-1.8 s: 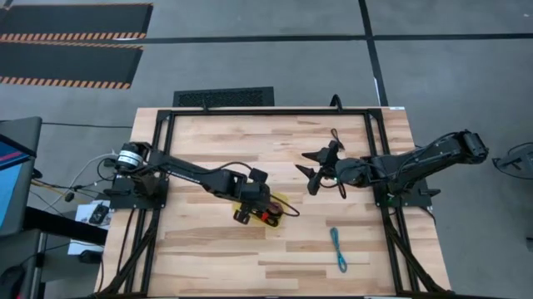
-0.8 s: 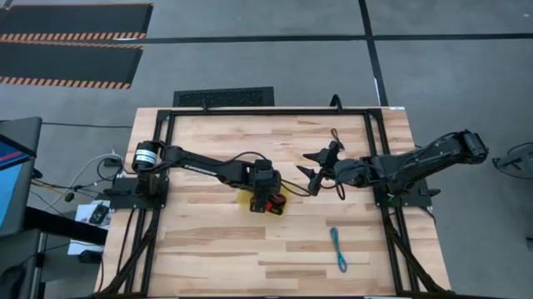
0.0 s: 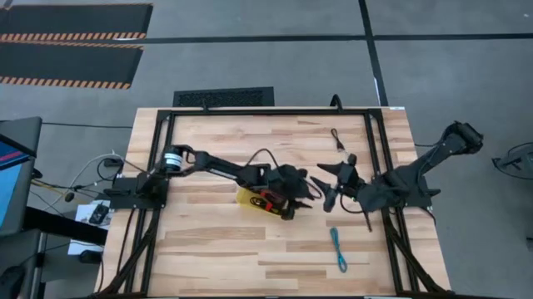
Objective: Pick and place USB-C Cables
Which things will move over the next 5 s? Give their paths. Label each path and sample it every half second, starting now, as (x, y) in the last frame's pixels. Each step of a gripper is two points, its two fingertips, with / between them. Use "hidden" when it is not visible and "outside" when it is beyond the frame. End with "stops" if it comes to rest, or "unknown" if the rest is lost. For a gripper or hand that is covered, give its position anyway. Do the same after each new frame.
blue cable: (338, 250) (338, 250) (338, 250) (338, 250) (338, 250) (338, 250) (338, 250) (338, 250) (338, 250) (341, 260) (346, 275)
robot's left gripper: (314, 199)/(313, 205) (318, 189)/(317, 196) (315, 188)/(314, 195) (298, 178)/(297, 185) (294, 176)/(294, 183) (293, 179)/(293, 186) (292, 180)/(292, 187) stops
robot's right gripper: (311, 176)/(318, 164) (323, 175)/(332, 166) (329, 171)/(338, 164) (334, 173)/(344, 169) (332, 172)/(343, 171) (323, 182)/(333, 180) (318, 196)/(329, 192) (325, 220)/(335, 216) (329, 226)/(340, 222) (336, 234)/(343, 231) (342, 253)/(355, 248)

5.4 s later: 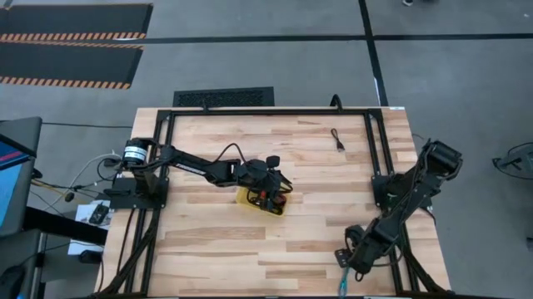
blue cable: (346, 277) (343, 277) (343, 268) (340, 237) (323, 191) (302, 179) (295, 181) (289, 184) (286, 182) (282, 181) (278, 180)
robot's left gripper: (292, 184)/(291, 191) (292, 184)/(291, 191) (290, 183)/(289, 190) (291, 188)/(290, 196) (295, 184)/(293, 192) (296, 180)/(295, 189) (294, 175)/(294, 183) (296, 186)/(294, 194) (294, 188)/(294, 188) (287, 178)/(287, 179) (283, 174)/(283, 174)
robot's right gripper: (349, 265)/(363, 262) (343, 262)/(356, 257) (340, 248)/(342, 247) (325, 225)/(326, 224) (315, 173)/(315, 173) (298, 172)/(298, 171) (290, 179)/(290, 179) (289, 179)/(289, 179) (290, 182)/(291, 180) (295, 179)/(298, 174) (295, 178)/(298, 173)

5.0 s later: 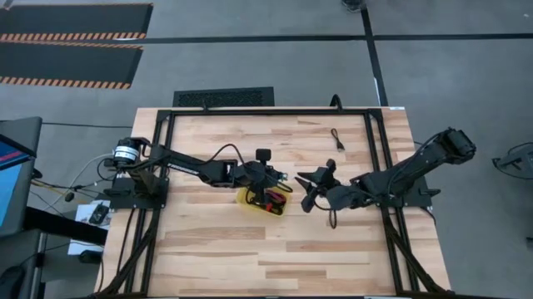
blue cable: (278, 180) (278, 182) (277, 183) (276, 184) (269, 189) hidden (258, 202) stops
robot's left gripper: (283, 174)/(283, 174) (283, 176)/(283, 177) (283, 177)/(283, 178) (281, 175)/(281, 175) (261, 183)/(261, 184) (268, 197)/(268, 197) (257, 203)/(257, 203) (255, 201)/(255, 204) (257, 191)/(257, 195) (259, 179)/(260, 183) (250, 157)/(252, 160)
robot's right gripper: (295, 178)/(298, 173) (285, 187)/(288, 177) (279, 190)/(283, 178) (289, 183)/(289, 183) (289, 178)/(294, 171) (294, 172)/(300, 166) (297, 172)/(302, 167) (297, 174)/(302, 169) (299, 174)/(304, 169) (311, 168)/(316, 164) (311, 162)/(320, 157)

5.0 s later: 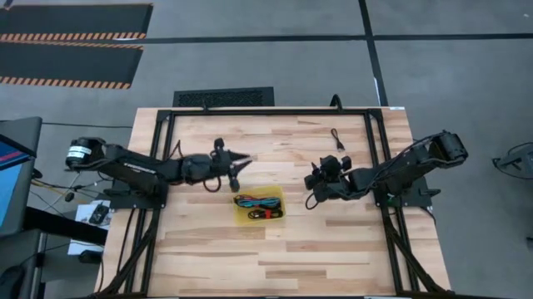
small black cable: (337, 140) (337, 140) hidden hidden hidden hidden hidden hidden hidden (285, 154) (283, 156)
robot's left gripper: (250, 157)/(252, 160) (245, 122)/(248, 128) (247, 136)/(250, 141) (246, 134)/(249, 139) (254, 132)/(257, 139) (255, 134)/(259, 141) (257, 139)/(260, 146) (256, 139)/(260, 145) (256, 139)/(260, 145) (258, 140)/(261, 147) (267, 147)/(269, 158)
robot's right gripper: (311, 162)/(320, 157) (324, 145)/(336, 142) (315, 134)/(325, 130) (315, 134)/(325, 130) (317, 135)/(327, 131) (329, 139)/(340, 136) (328, 142)/(338, 139) (327, 143)/(329, 142) (298, 146)/(299, 145) (281, 156)/(281, 155) (279, 163)/(279, 162)

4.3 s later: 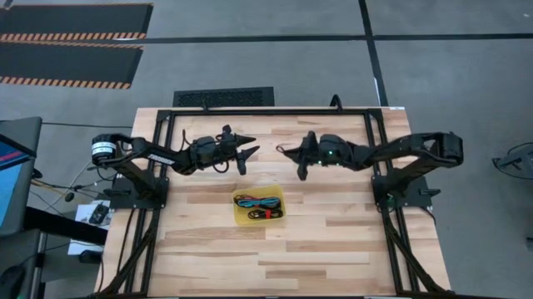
small black cable: (286, 153) (284, 155) (281, 158) (279, 160) (281, 159) (274, 163) (271, 160) (274, 159) (277, 163) (280, 170) (280, 184)
robot's left gripper: (257, 139)/(260, 146) (261, 143)/(264, 151) (277, 149)/(279, 161) (278, 157)/(278, 158) (275, 155)/(275, 155) (269, 159)/(269, 159) (268, 156)/(268, 157) (268, 157)/(268, 157) (273, 161)/(273, 161) (274, 169)/(274, 169) (272, 183)/(273, 183)
robot's right gripper: (284, 154)/(285, 153) (279, 161)/(279, 160) (279, 163)/(279, 162) (280, 164)/(281, 163) (280, 163)/(282, 156) (291, 145)/(296, 138) (292, 143)/(296, 138) (291, 145)/(295, 140) (291, 146)/(294, 141) (293, 148)/(296, 143) (294, 149)/(297, 144)

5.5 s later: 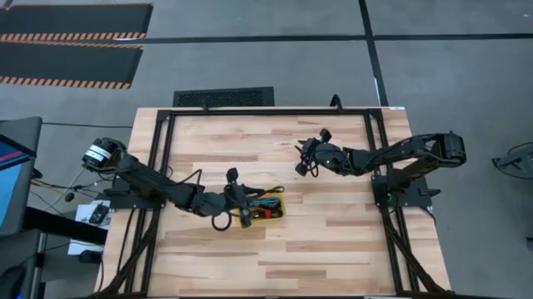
small black cable: (272, 191) (272, 193) (274, 193) (274, 194) (271, 197) (268, 205) stops
robot's left gripper: (264, 192)/(264, 192) (266, 193)/(266, 193) (267, 192)/(267, 193) (267, 194)/(267, 194) (263, 194)/(263, 194) (259, 202)/(259, 202) (263, 204)/(263, 204) (261, 206)/(263, 212) (250, 179)/(254, 187) (253, 171)/(255, 177) (250, 168)/(252, 174)
robot's right gripper: (294, 147)/(298, 142) (294, 146)/(298, 141) (294, 146)/(298, 141) (294, 146)/(298, 141) (294, 146)/(298, 141) (294, 145)/(297, 141) (293, 144)/(297, 139) (293, 143)/(296, 138) (287, 149)/(290, 144) (294, 160)/(295, 153) (296, 174)/(295, 168)

